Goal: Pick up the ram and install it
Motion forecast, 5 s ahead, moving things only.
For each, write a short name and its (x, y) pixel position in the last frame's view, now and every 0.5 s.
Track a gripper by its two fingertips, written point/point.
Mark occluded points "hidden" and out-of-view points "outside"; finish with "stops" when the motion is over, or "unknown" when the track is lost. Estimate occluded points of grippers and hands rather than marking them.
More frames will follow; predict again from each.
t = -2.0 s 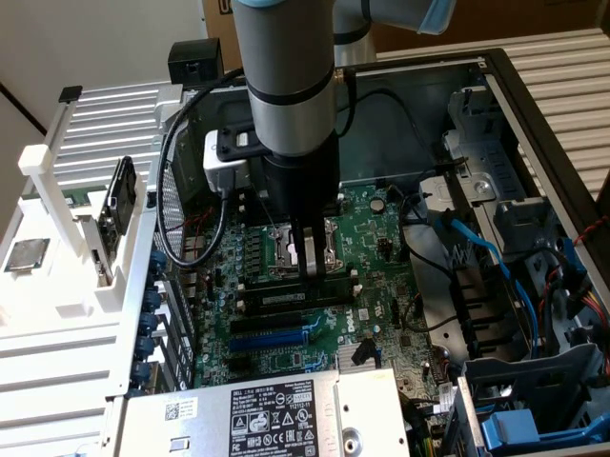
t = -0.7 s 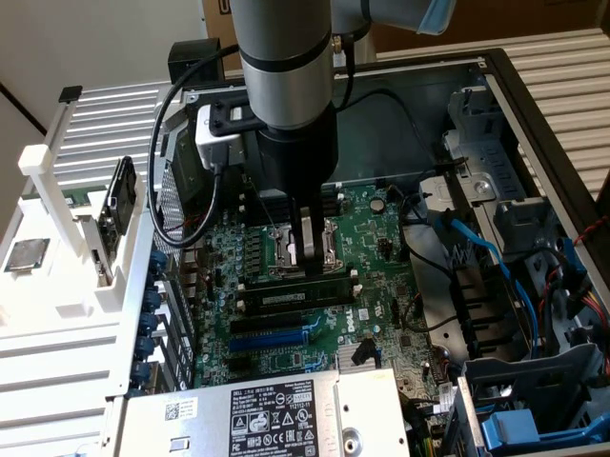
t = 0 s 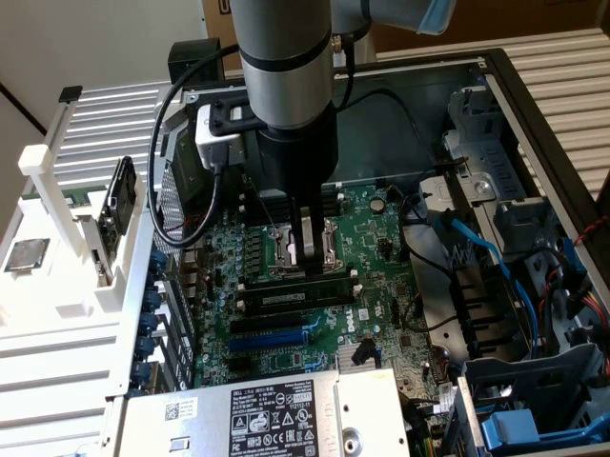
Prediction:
black gripper: (314, 273)/(313, 270) (314, 273)/(313, 270) (312, 273)/(311, 270) (309, 273)/(308, 270) (306, 274)/(305, 271) (304, 275)/(303, 272) (303, 277)/(302, 274) (302, 279)/(301, 276) stops

